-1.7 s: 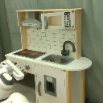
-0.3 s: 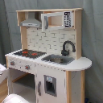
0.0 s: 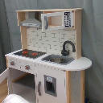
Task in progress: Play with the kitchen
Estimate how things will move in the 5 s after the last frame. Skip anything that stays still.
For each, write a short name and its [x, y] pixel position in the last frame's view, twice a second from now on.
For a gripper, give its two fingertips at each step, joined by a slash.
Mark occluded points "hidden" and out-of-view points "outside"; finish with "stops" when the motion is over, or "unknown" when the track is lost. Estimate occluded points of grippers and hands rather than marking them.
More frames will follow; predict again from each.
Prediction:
white oven door with window: [3, 88] [3, 88] [3, 88] [3, 88] [3, 88] [3, 88] [3, 88] [3, 88] [3, 88] [3, 89] [7, 89]
gripper: outside outside outside outside outside outside outside outside outside outside [1, 82]/[2, 92]

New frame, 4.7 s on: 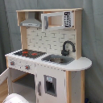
white oven door with window: [3, 89] [8, 89] [13, 90] [18, 89] [20, 88] [22, 87] stops
gripper: outside [4, 81]/[5, 91] [14, 80]/[15, 89] [21, 78]/[22, 87] [26, 76]/[27, 86] [27, 75]/[28, 85] [21, 76]/[23, 85] [17, 75]/[19, 84] [13, 73]/[17, 82] [11, 72]/[15, 80] [9, 71]/[14, 78]

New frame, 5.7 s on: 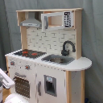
gripper: [9, 72]/[16, 78] [7, 71]/[14, 76] [8, 67]/[15, 73] [8, 65]/[15, 71] [8, 63]/[14, 69] [9, 62]/[14, 69] [10, 61]/[15, 68] [11, 60]/[16, 67] [11, 61]/[17, 67] [14, 63]/[14, 63] [14, 63]/[14, 63]

